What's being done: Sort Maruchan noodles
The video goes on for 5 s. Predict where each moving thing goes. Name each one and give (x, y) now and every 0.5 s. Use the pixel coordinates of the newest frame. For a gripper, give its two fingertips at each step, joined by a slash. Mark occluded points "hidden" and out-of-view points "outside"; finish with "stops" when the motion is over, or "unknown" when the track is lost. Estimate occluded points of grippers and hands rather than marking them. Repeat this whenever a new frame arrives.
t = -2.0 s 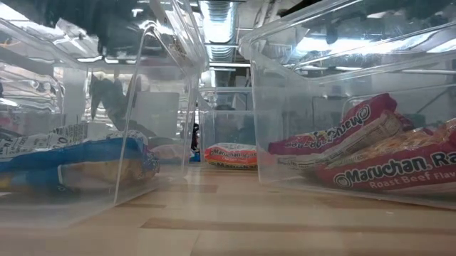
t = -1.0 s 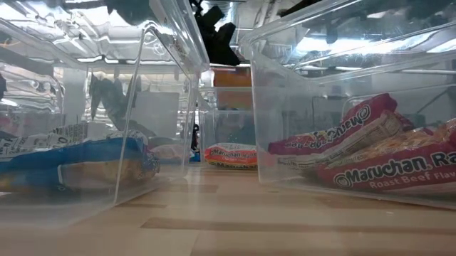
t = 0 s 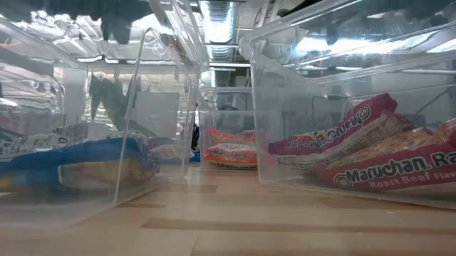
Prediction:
blue ramen packet: (170, 152) (170, 152) (170, 152) (170, 152) (170, 152) (170, 152) (168, 153) (162, 153) (157, 151) (157, 151) (153, 151)
robot's left gripper: (157, 7)/outside (151, 20)/(149, 11) (160, 67)/(165, 63) (175, 112)/(182, 110) (180, 129)/(180, 129) (173, 144)/(173, 144) (172, 152)/(172, 152) (160, 144)/(160, 144) (156, 134)/(156, 134) (166, 131)/(166, 131) (167, 148)/(167, 148)

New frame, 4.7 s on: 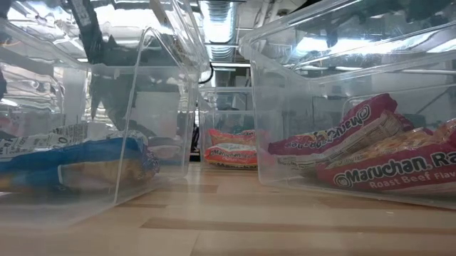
blue ramen packet: (75, 161) (75, 161) (65, 161) (56, 161) stops
clear plastic bin: (89, 107) (89, 107) (81, 109) (75, 111) stops
robot's left gripper: (170, 135)/(170, 135) (158, 158)/(158, 158) (111, 158)/(111, 158) (107, 124)/(107, 124) (106, 117)/(107, 118) (111, 127)/(115, 126) (108, 129)/(113, 129) (107, 139)/(112, 141) (109, 147)/(111, 148) (114, 133)/(114, 133) (120, 95)/(120, 95)

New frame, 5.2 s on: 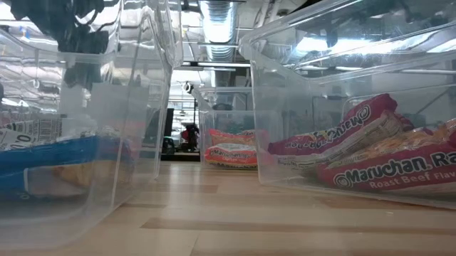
blue ramen packet: hidden hidden hidden hidden hidden (96, 137) (94, 93) (91, 20) (89, 21) (101, 122) (101, 122)
robot's left gripper: (112, 98)/(112, 98) (98, 114)/(103, 112) (100, 137)/(107, 137) (96, 157)/(102, 163) (102, 159)/(102, 160) (118, 121)/(118, 121) (140, 46)/(140, 46) outside (116, 0)/outside outside (105, 68)/(105, 68)

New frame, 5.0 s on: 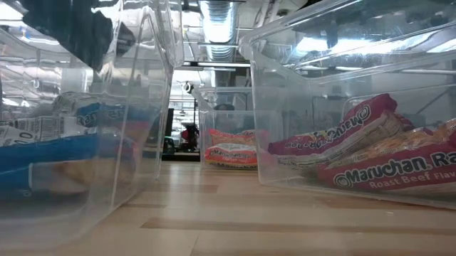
blue ramen packet: (101, 122) (127, 129) (143, 135) (146, 137) stops
blue ramen packet: (58, 161) (66, 160) (85, 156) (95, 154) stops
clear plastic bin: (76, 111) (81, 104) (88, 100) stops
robot's left gripper: (105, 68)/(105, 68) (132, 91)/(132, 91) (149, 93)/(149, 93) (159, 49)/(159, 49) (146, 22)/(146, 22) (143, 34)/(143, 34) (144, 28)/(144, 28) (145, 31)/(145, 31) (148, 25)/(148, 25) stops
robot's right gripper: (282, 23)/(282, 25) (282, 23)/(282, 25) (282, 23)/(282, 25) (282, 24)/(282, 26) (282, 26)/(283, 28) (282, 28)/(283, 30) outside outside outside outside outside

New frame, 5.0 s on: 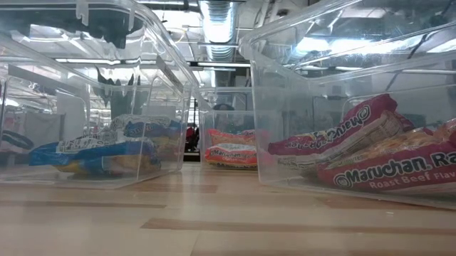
clear plastic bin: (360, 103) (360, 103) (360, 103) (360, 103) (360, 103) (360, 103) (360, 103) (360, 103) (360, 103) (360, 103) (342, 104)
maroon and yellow ramen packet: hidden hidden hidden hidden (385, 16) (388, 62) (390, 92) (390, 92) (390, 92) (390, 92) (354, 94)
maroon ramen packet: (339, 137) (339, 137) (339, 137) (339, 137) (339, 137) (340, 138) (340, 139) (340, 139) (340, 139) (340, 139) (301, 140)
maroon ramen packet: (403, 161) (403, 161) (403, 161) (403, 161) (403, 161) (403, 161) (403, 161) (403, 161) (403, 161) (403, 161) (374, 156)
robot's right gripper: outside outside outside outside outside (374, 0)/(376, 15) outside/(357, 15) (430, 58)/(436, 68) outside outside outside

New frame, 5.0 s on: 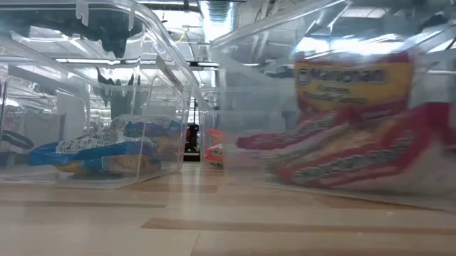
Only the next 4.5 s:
maroon and yellow ramen packet: (354, 94) (338, 96) stops
maroon ramen packet: (301, 140) (285, 141) stops
maroon ramen packet: (374, 156) (358, 155) stops

